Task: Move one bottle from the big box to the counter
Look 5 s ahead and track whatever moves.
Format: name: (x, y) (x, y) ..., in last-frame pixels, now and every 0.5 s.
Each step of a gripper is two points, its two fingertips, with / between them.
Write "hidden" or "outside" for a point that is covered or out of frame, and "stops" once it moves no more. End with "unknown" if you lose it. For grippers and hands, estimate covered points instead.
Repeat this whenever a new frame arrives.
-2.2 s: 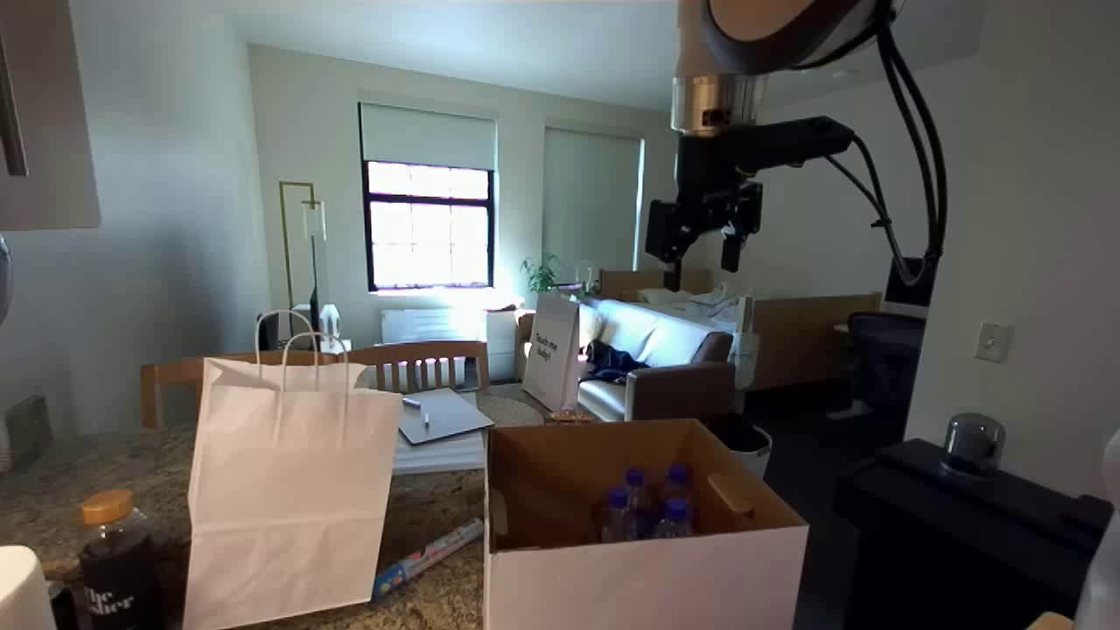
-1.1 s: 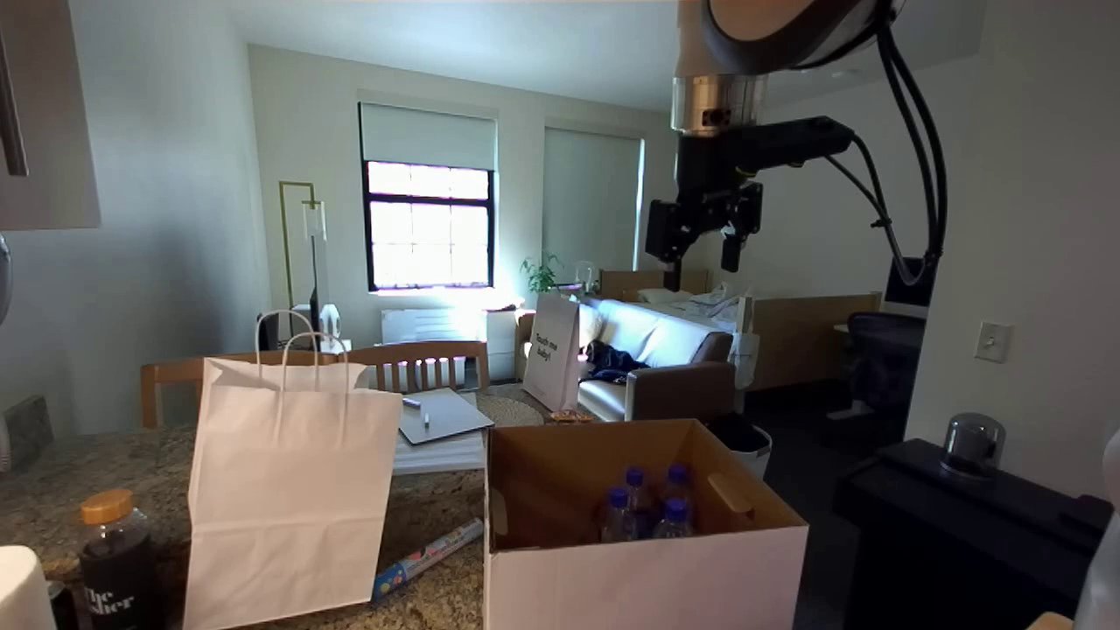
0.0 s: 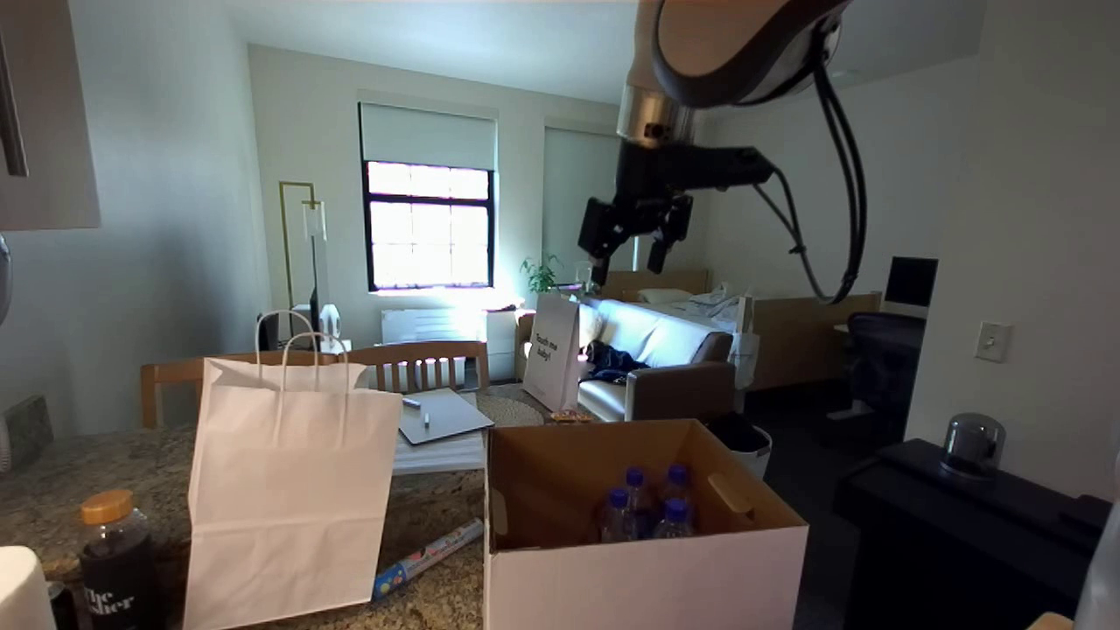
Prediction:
gripper: (651, 273)/(599, 284) (627, 324)/(576, 334) (622, 347)/(570, 351) (651, 390)/(600, 391) (660, 430)/(607, 437) (659, 454)/(607, 461) (640, 481)/(590, 486) (636, 489)/(586, 492) (627, 503)/(587, 506) (618, 502)/(601, 504) (611, 501)/(608, 502)

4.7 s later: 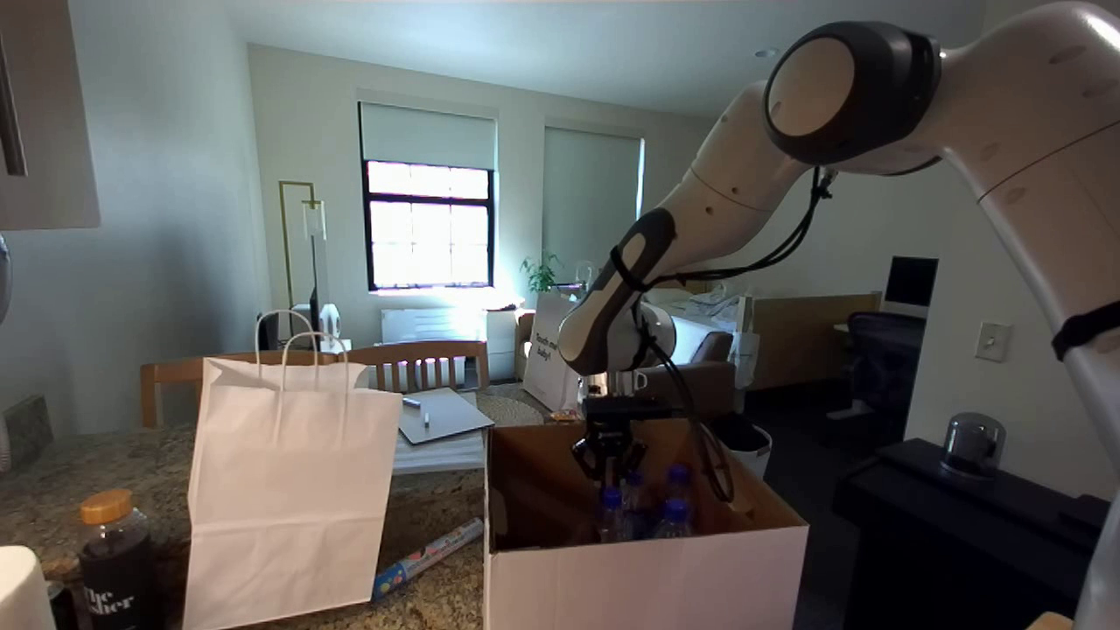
clear water bottle with blue cap: (613, 546) (617, 546) (622, 546) (622, 546) (622, 546) (631, 530) (639, 462) (609, 386) (567, 361) (495, 386) (446, 435)
gripper: (616, 500)/(604, 501) (614, 501)/(605, 502) (631, 503)/(598, 506) (636, 513)/(598, 517) (629, 505)/(610, 507) (639, 492)/(621, 495) (661, 420)/(643, 426) (622, 338)/(605, 344) (592, 292)/(579, 299) (535, 338)/(526, 349) (467, 345)/(457, 358)

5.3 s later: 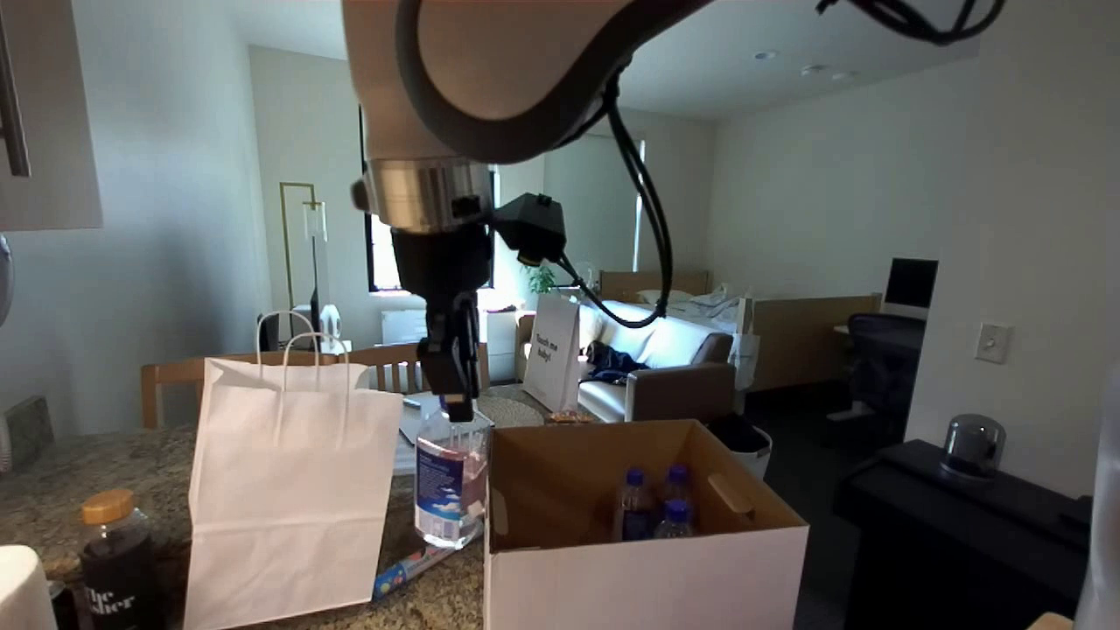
clear water bottle with blue cap: (450, 478) (460, 450) (469, 422) (430, 434) (383, 451) (337, 487) (303, 581) hidden hidden hidden hidden
gripper: (468, 395)/(462, 414) (445, 410)/(439, 430) (485, 339)/(479, 353) (463, 365)/(458, 380) (391, 384)/(380, 402) (353, 395)/(340, 416) (310, 517)/(299, 539) outside (239, 616)/outside (219, 620)/outside outside

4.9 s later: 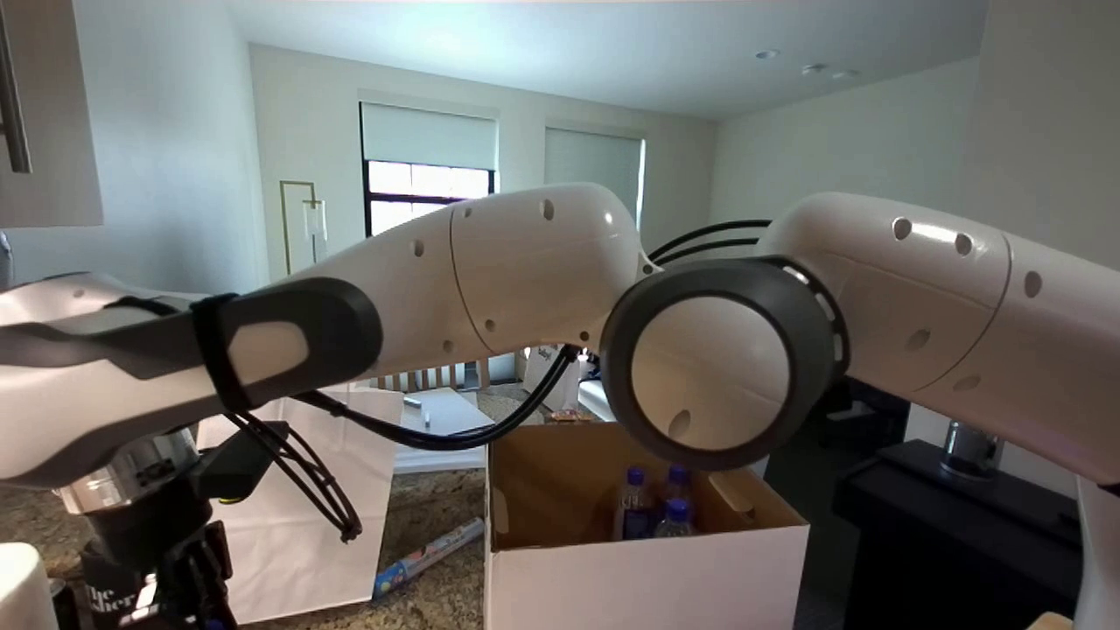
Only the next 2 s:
gripper: outside (218, 625)/outside (221, 559)/(182, 628) (234, 457)/(194, 509) (287, 353)/(242, 385)

